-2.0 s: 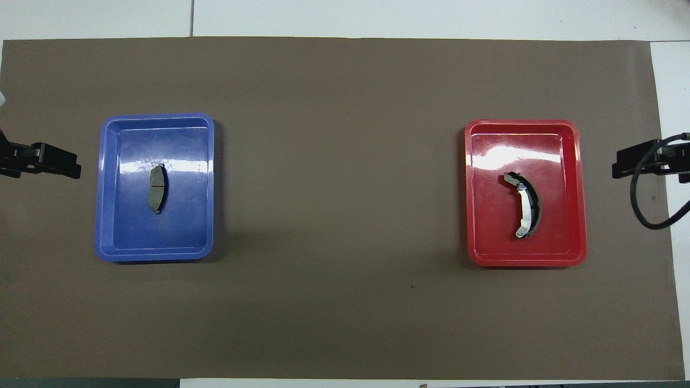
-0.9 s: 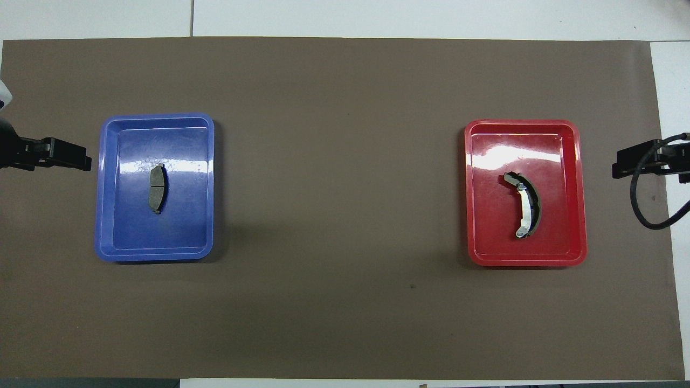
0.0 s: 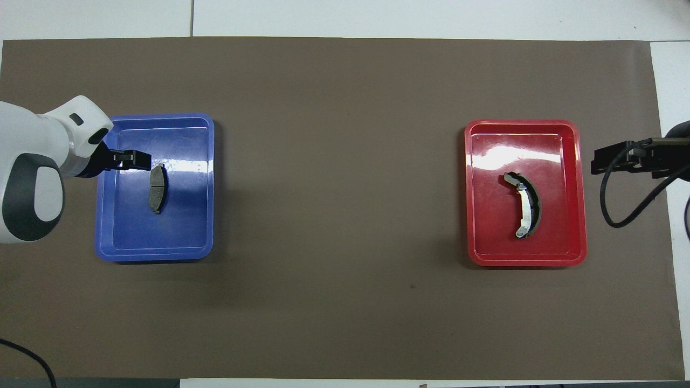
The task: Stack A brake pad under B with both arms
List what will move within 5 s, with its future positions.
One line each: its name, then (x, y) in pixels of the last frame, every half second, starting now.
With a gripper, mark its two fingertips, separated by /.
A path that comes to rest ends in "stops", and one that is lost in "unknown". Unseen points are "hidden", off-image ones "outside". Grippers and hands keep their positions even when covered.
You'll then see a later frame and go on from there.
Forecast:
small dark grey brake pad: (157, 189) (157, 189) (157, 189) (157, 189) (156, 192) (159, 167) (258, 176) (314, 181) (334, 183) stops
curved black and silver brake shoe: (525, 204) (525, 204) (525, 204) (525, 204) (525, 204) (525, 204) (526, 202) (541, 185) (561, 175) (541, 170) (463, 169)
robot's left gripper: (144, 161)/(106, 162) (165, 177)/(129, 178) (169, 188)/(137, 189) (166, 181)/(141, 182) (161, 183)/(146, 184) (164, 159)/(147, 158) (262, 163)/(245, 165) (321, 169)/(304, 170) (340, 173)/(325, 174) (346, 173)/(319, 174) (297, 159)/(255, 162)
robot's right gripper: (653, 170)/(595, 167) (584, 180)/(540, 180) (552, 192)/(513, 196) (546, 197)/(510, 201) (545, 197)/(510, 202) (536, 199)/(515, 202) (535, 199)/(518, 201) (552, 179)/(534, 182) (581, 174)/(560, 176) (561, 170)/(538, 170) (472, 168)/(452, 168)

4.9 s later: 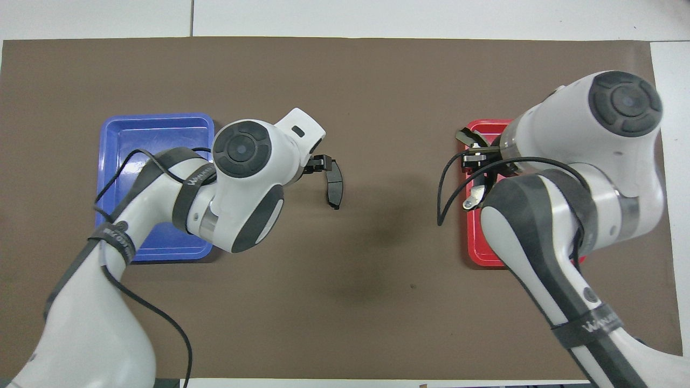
curved black and silver brake shoe: (479, 168) (393, 173) (351, 172) (338, 181) stops
robot's left gripper: (314, 162)/(273, 165) (203, 156)/(157, 152) (108, 160)/(58, 151) (62, 175)/(9, 167) (59, 182)/(6, 172) (60, 182)/(7, 172) (59, 182)/(5, 172) (58, 182)/(5, 172) (59, 175)/(5, 164) stops
robot's right gripper: (490, 168)/(469, 168) (405, 171)/(386, 171) (366, 166)/(348, 168) (354, 175)/(337, 178) (354, 178)/(337, 180) (354, 178)/(337, 180) (354, 178)/(337, 180) (370, 179)/(333, 184) (424, 150)/(381, 147) (546, 128)/(495, 116) (661, 163)/(598, 154)

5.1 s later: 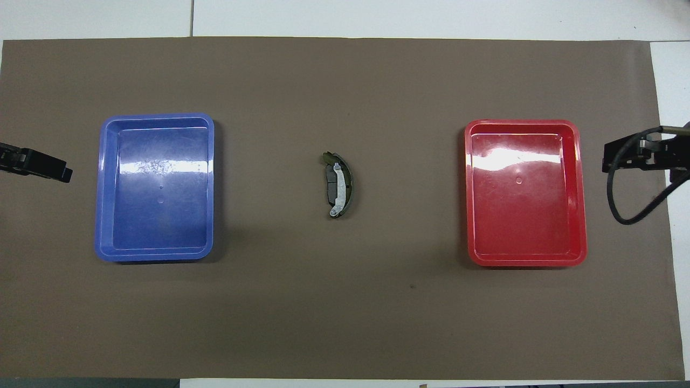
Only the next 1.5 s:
robot's right gripper: (669, 170)/(605, 161) (688, 178)/(624, 171) stops

